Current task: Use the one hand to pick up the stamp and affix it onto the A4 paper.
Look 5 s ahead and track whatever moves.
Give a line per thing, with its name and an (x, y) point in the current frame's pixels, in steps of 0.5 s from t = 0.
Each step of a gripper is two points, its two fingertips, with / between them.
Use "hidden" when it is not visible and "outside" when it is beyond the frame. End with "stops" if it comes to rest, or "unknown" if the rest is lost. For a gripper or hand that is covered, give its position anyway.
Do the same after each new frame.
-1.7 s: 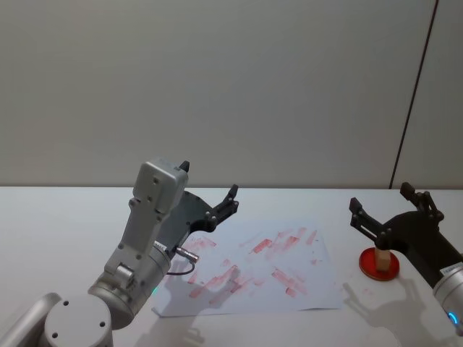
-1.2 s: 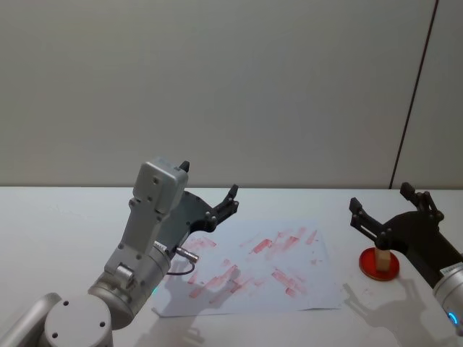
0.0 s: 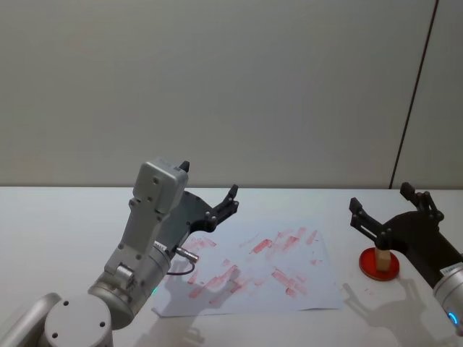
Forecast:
robot's right gripper: (355, 204)/(403, 188) (355, 204)/(403, 188) (355, 204)/(403, 188) (355, 204)/(403, 188) (355, 204)/(403, 188) (355, 204)/(403, 188) (355, 204)/(403, 188) (355, 204)/(403, 188) (355, 204)/(403, 188) (358, 208)/(405, 191) (380, 232)/(426, 214)

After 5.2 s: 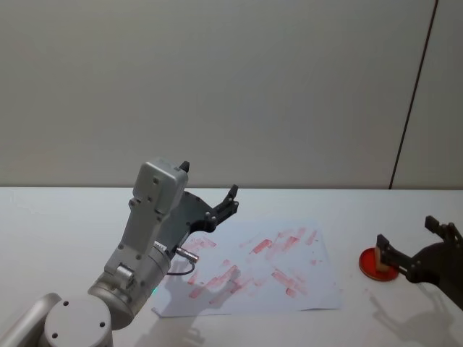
wooden stamp block: (383, 255) (383, 255) (383, 255) (383, 255) (383, 255) (383, 255) (383, 255) (383, 255) (381, 255) (371, 246) (348, 231)
robot's right gripper: (382, 240)/(427, 222) (374, 242)/(418, 226) (370, 249)/(413, 235) (366, 251)/(408, 240) (364, 254)/(406, 243) (363, 256)/(405, 246) (360, 260)/(401, 250) (362, 259)/(393, 251) (372, 257)/(384, 254) (369, 249)/(378, 246) (342, 226)/(351, 222)

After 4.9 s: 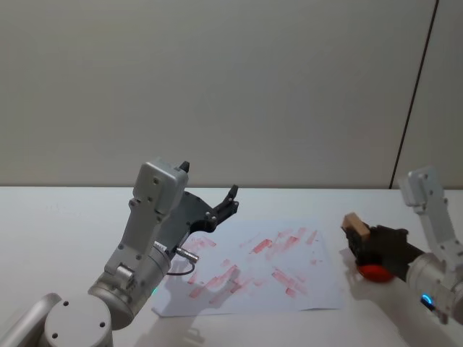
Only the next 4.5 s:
wooden stamp block: (355, 228) (320, 239) (289, 254) (277, 280) (275, 276) (296, 249) (335, 230) (371, 243) (377, 248) (376, 252)
robot's right gripper: (349, 230)/(358, 227) (312, 229)/(320, 224) (283, 265)/(289, 258) (275, 292)/(280, 285) (273, 287)/(278, 280) (283, 238)/(289, 231) (337, 238)/(344, 232) (371, 250)/(379, 244) (374, 250)/(382, 244) (366, 255)/(387, 240)

